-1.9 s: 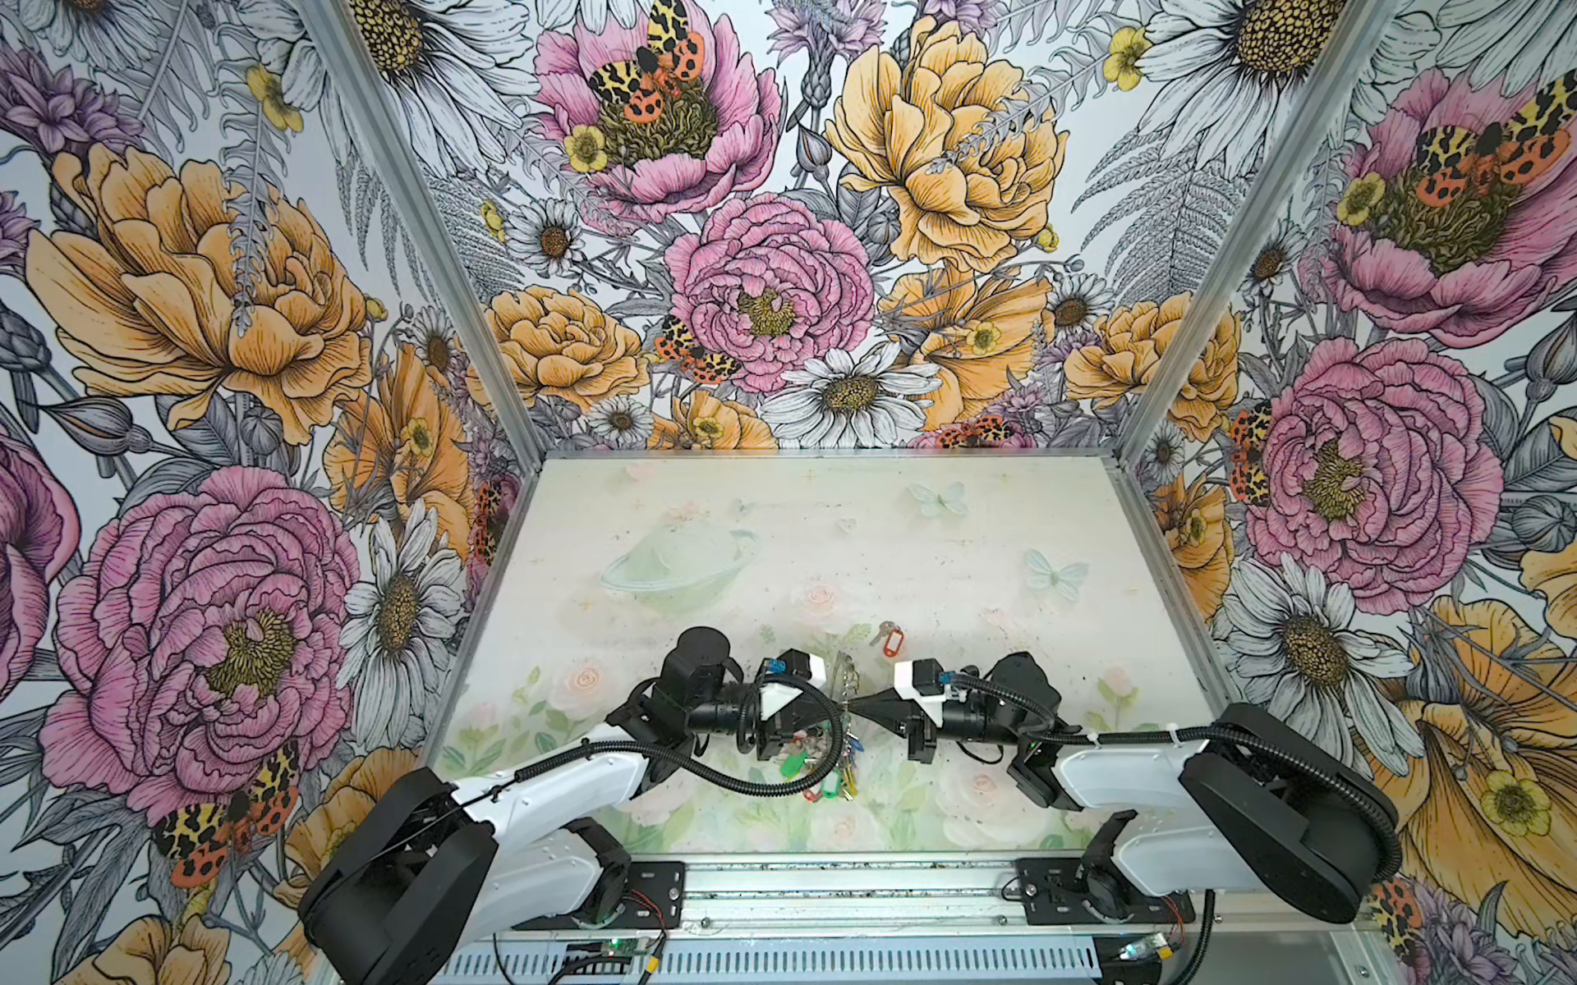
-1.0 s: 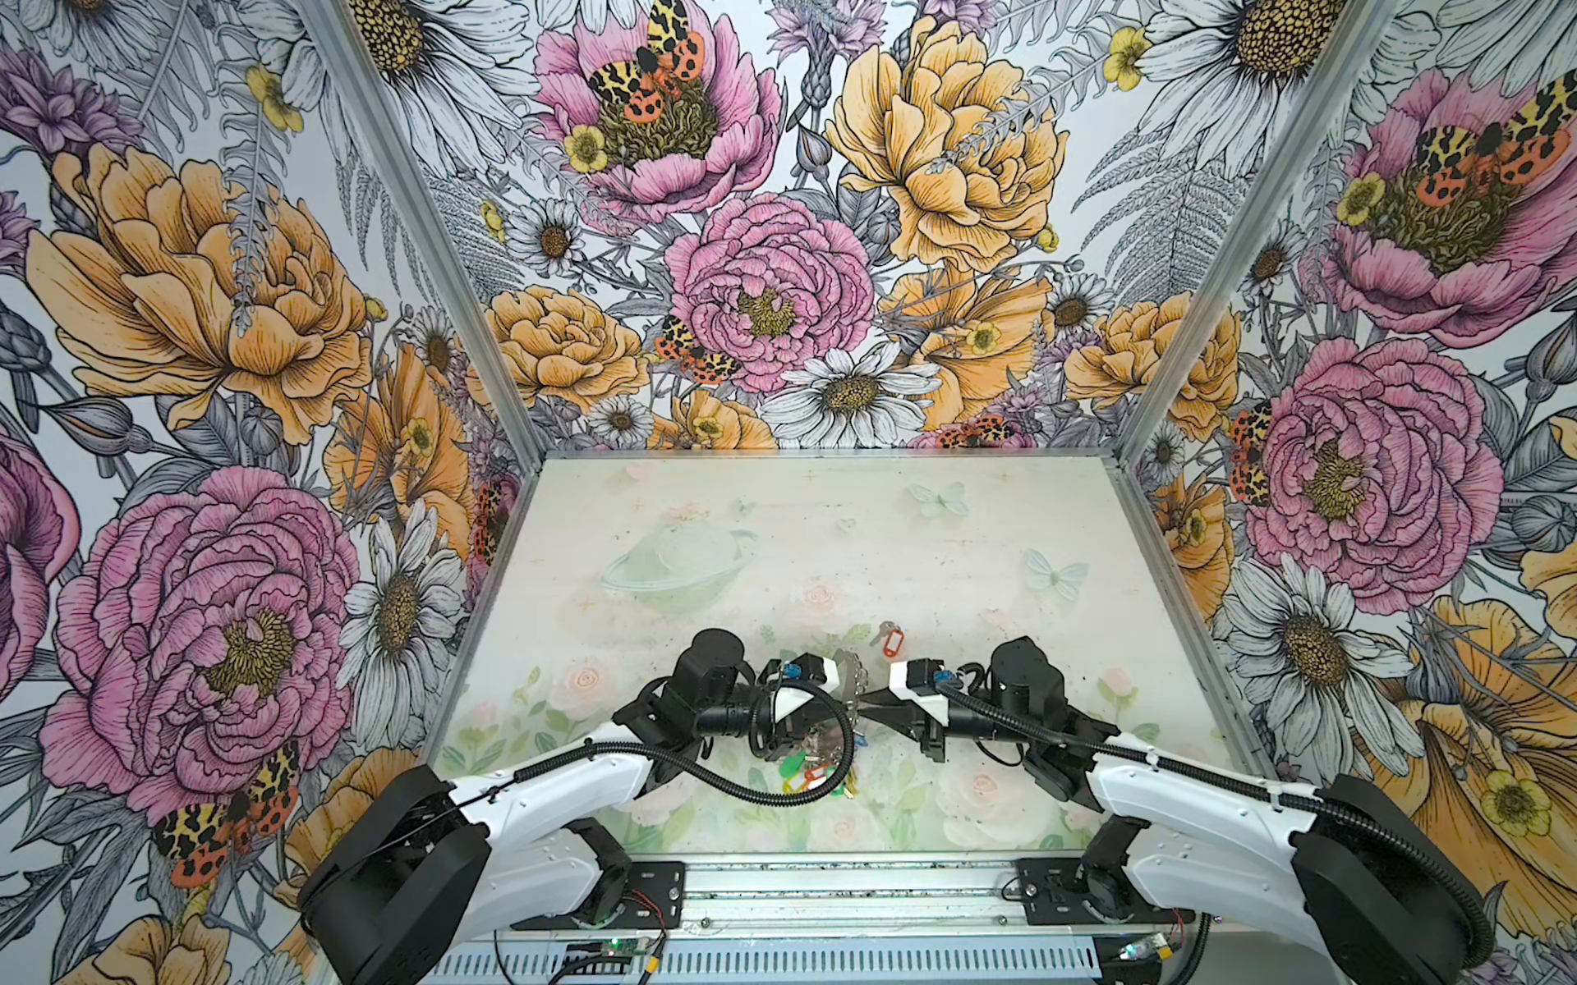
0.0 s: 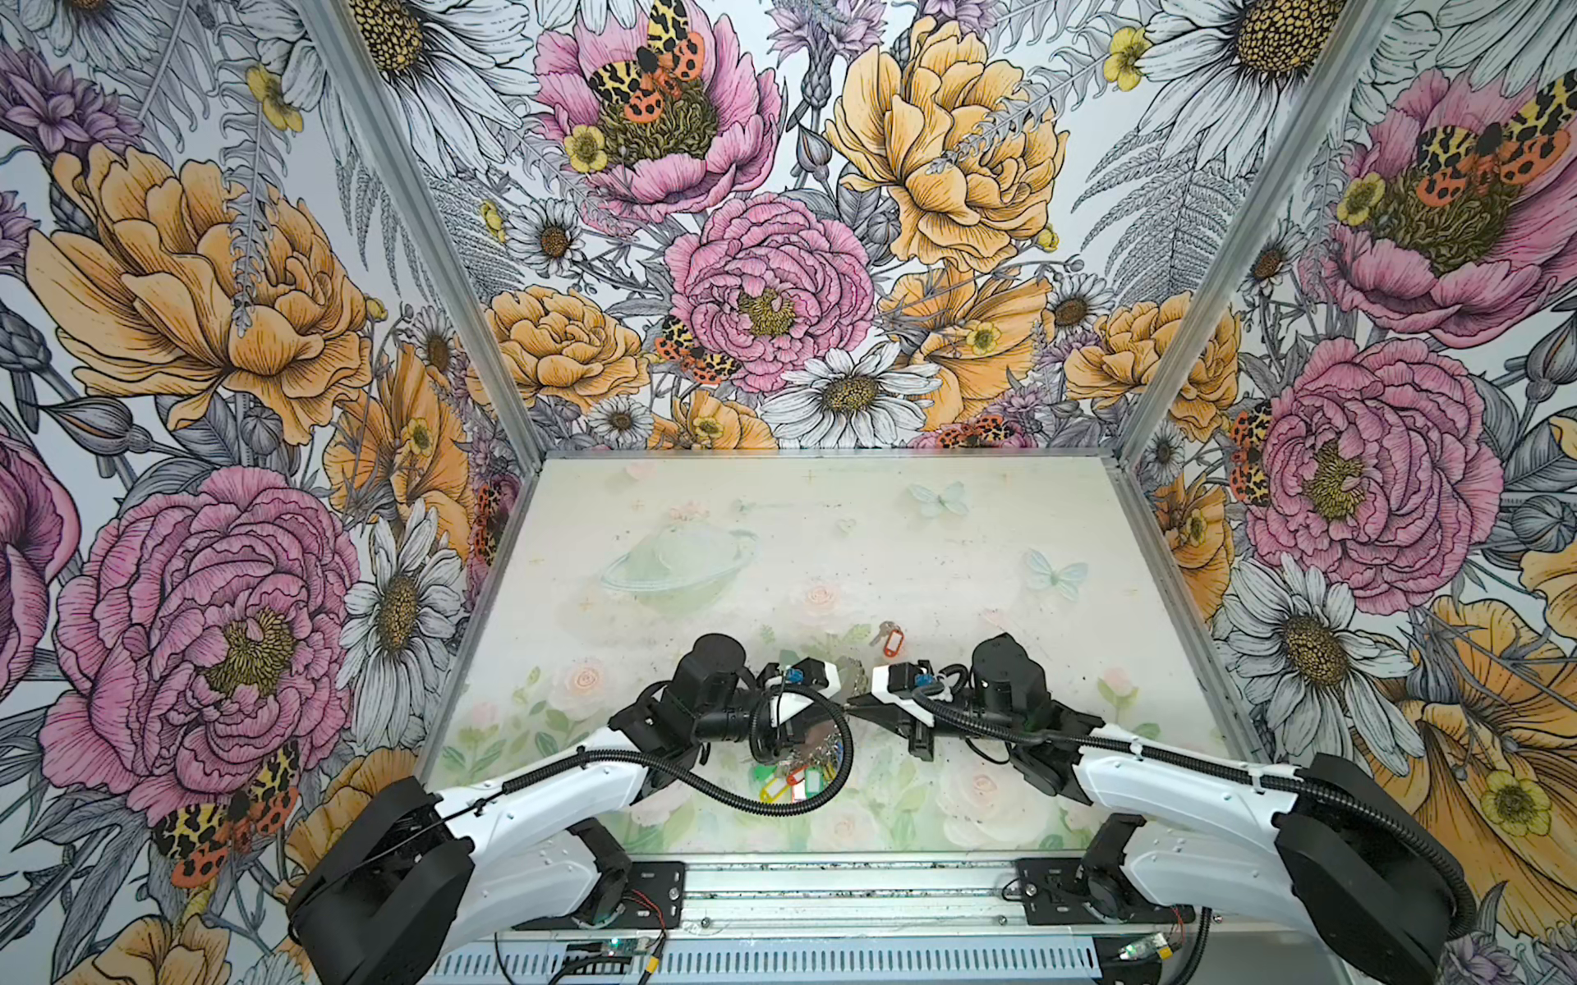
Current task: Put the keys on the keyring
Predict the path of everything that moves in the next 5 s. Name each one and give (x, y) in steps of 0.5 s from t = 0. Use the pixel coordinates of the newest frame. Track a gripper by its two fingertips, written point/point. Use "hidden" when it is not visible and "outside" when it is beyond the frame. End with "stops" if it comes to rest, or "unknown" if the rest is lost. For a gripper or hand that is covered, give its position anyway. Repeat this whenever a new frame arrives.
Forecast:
robot's left gripper: (841, 711)/(841, 712) (838, 707)/(839, 709) (844, 700)/(846, 713) (845, 709)/(846, 713) (846, 709)/(847, 714) (846, 710)/(846, 711) (839, 692)/(839, 693) (823, 667)/(824, 668) (809, 653)/(810, 654) stops
robot's right gripper: (848, 708)/(849, 701) (846, 703)/(846, 702) (849, 707)/(849, 705) (851, 708)/(851, 707) (850, 709)/(850, 708) (849, 707)/(849, 706) (885, 652)/(896, 634) (906, 628)/(922, 623) (909, 652)/(926, 652) (894, 636)/(909, 632) (893, 629)/(906, 623)

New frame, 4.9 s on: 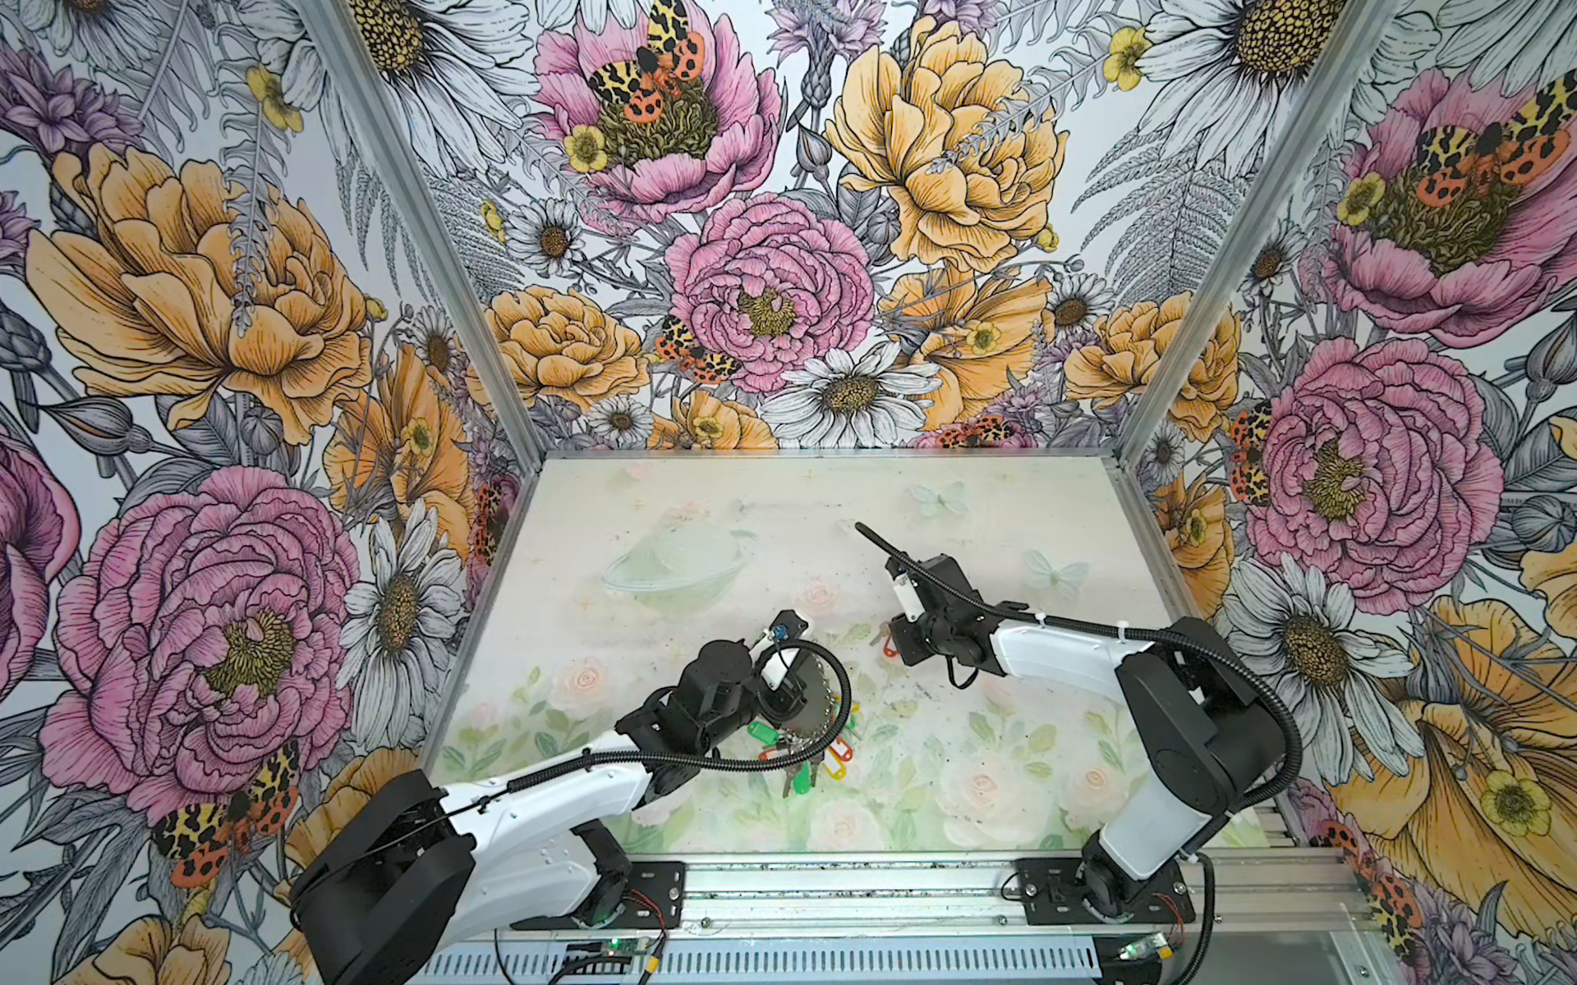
metal keyring plate with colored tags: (803, 699) (803, 699) (803, 699) (805, 702) (811, 705) (819, 707) (822, 707) (824, 707) (828, 709) (834, 714) (840, 719)
key with red tag: (890, 643) (890, 645) (890, 645) (888, 653) (880, 663) (870, 674) (871, 679) (872, 684) (872, 694) (872, 713) (872, 731)
robot's left gripper: (806, 650)/(807, 651) (806, 650)/(806, 651) (806, 651)/(807, 651) (813, 661)/(813, 661) (827, 677)/(828, 678) (832, 682)/(833, 683) (835, 687)/(836, 688) (842, 689)/(842, 690) (835, 703)/(836, 704) (841, 717)/(841, 718) (844, 728)/(844, 730)
robot's right gripper: (894, 631)/(907, 624) (895, 623)/(900, 620) (897, 623)/(898, 622) (905, 618)/(905, 617) (883, 650)/(883, 650) (866, 668)/(866, 667) (856, 684)/(856, 683) (865, 680)/(866, 679) (871, 688)/(872, 687) (868, 715)/(868, 714) (868, 729)/(868, 727)

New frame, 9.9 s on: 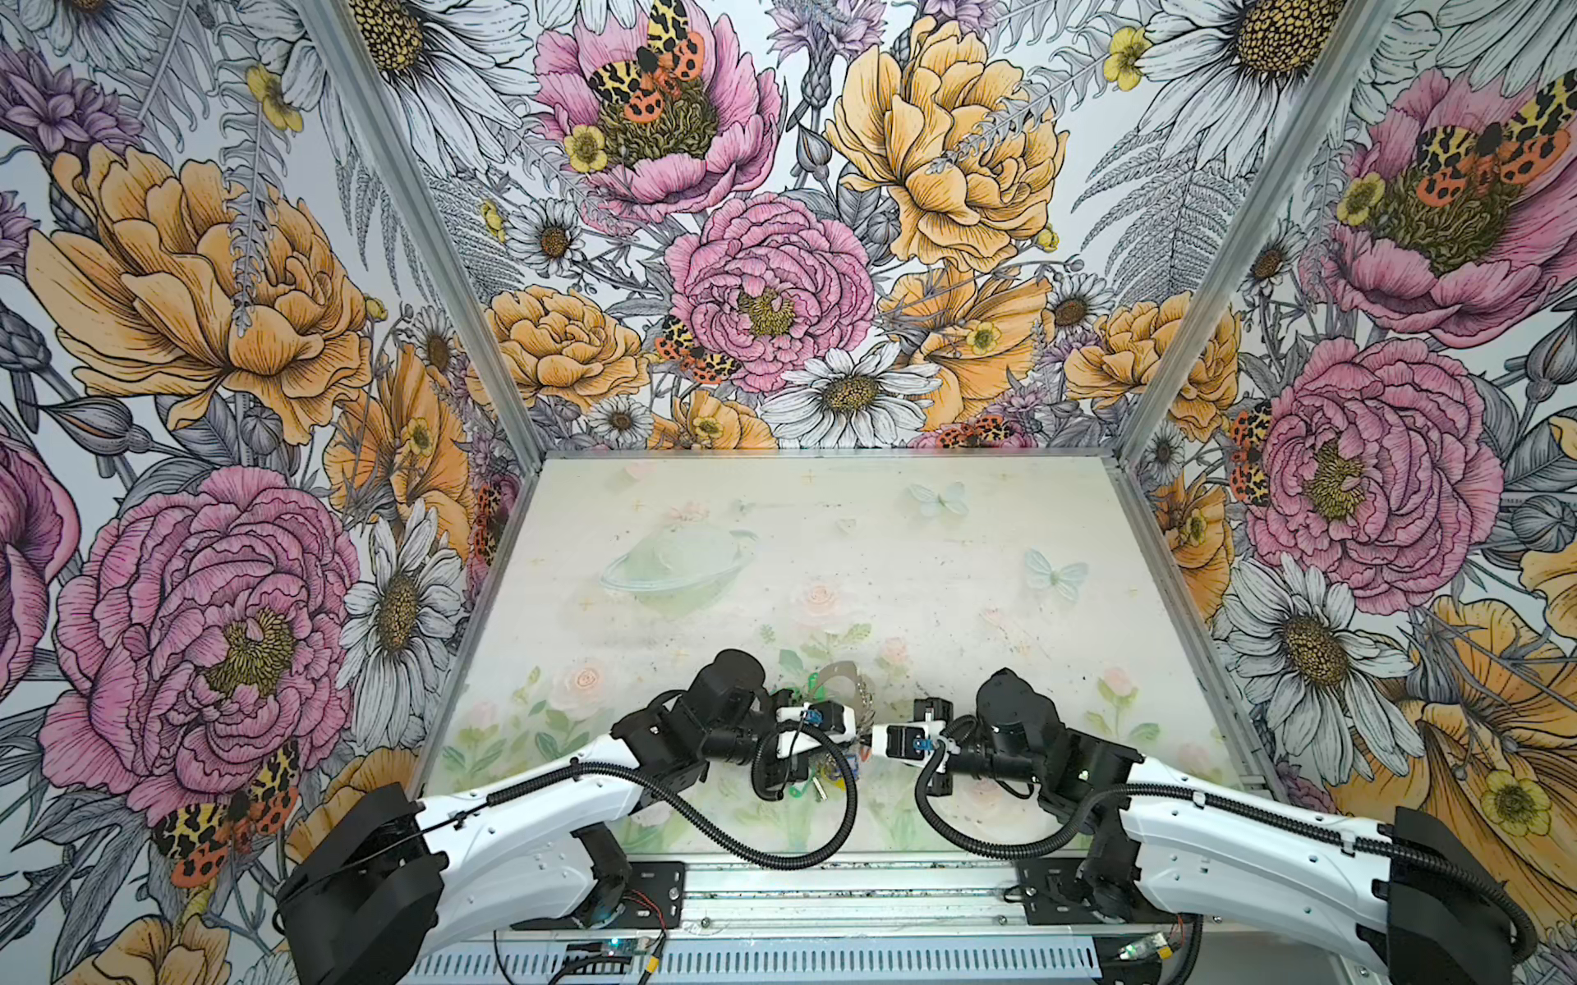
key with red tag: (865, 741) (867, 717) (869, 706) hidden hidden (880, 676) (879, 688) (876, 693) (879, 693) (883, 699) (881, 709)
robot's left gripper: (846, 746)/(846, 747) (851, 722)/(851, 723) (850, 709)/(851, 710) (851, 697)/(851, 698) (846, 689)/(847, 690) (850, 686)/(851, 687) (849, 683)/(849, 684) (851, 687)/(852, 688) (852, 689)/(852, 690) (850, 700)/(851, 701) (853, 710)/(854, 711)
robot's right gripper: (861, 741)/(861, 740) (864, 711)/(865, 710) (866, 694)/(866, 693) (865, 681)/(865, 680) (861, 671)/(861, 670) (879, 665)/(880, 664) (878, 682)/(878, 681) (876, 684)/(877, 683) (877, 686)/(877, 684) (881, 701)/(881, 700) (882, 699)/(883, 698)

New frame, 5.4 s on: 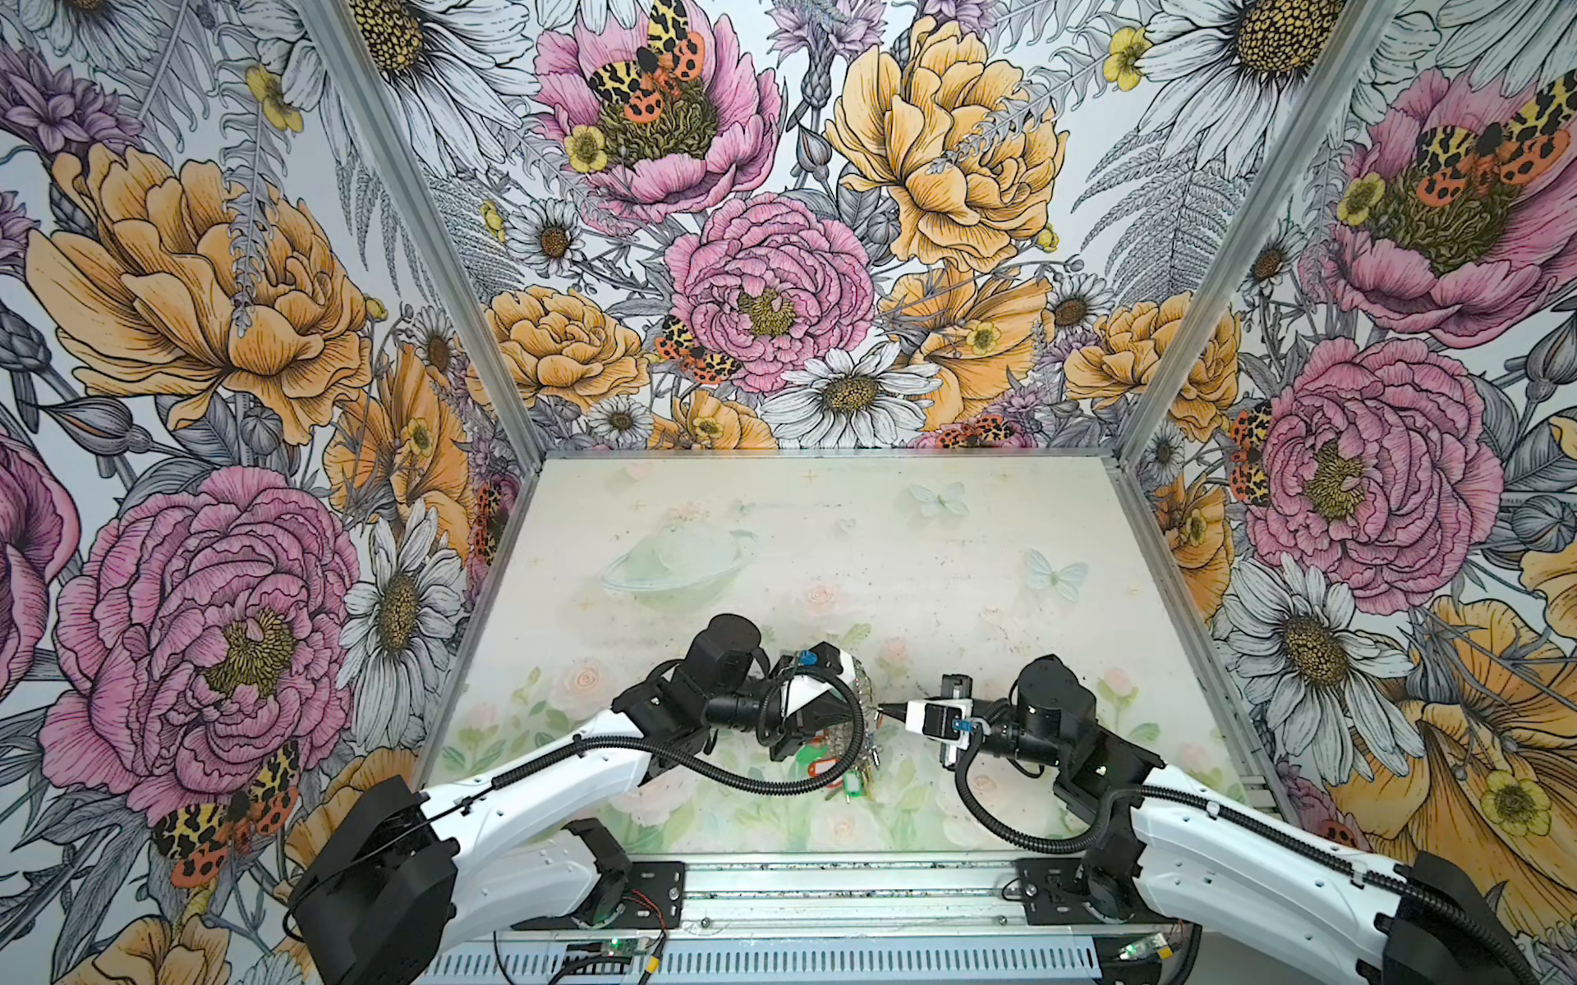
metal keyring plate with colored tags: (843, 714) (843, 714) (843, 714) (841, 712) (838, 709) (832, 701) (826, 690) (823, 685) (824, 686) (828, 688) (835, 692)
robot's left gripper: (854, 714)/(854, 715) (854, 716)/(854, 717) (853, 716)/(853, 717) (853, 715)/(853, 716) (853, 709)/(853, 710) (853, 699)/(854, 699) (853, 681)/(853, 682) stops
robot's right gripper: (879, 709)/(879, 707) (878, 711)/(878, 710) (875, 712)/(876, 711) (872, 712)/(872, 711) (871, 702)/(871, 701) (869, 686)/(869, 685) (868, 666)/(869, 665) (863, 661)/(864, 660) (863, 672)/(865, 665) (863, 694)/(867, 681) (872, 693)/(876, 680)

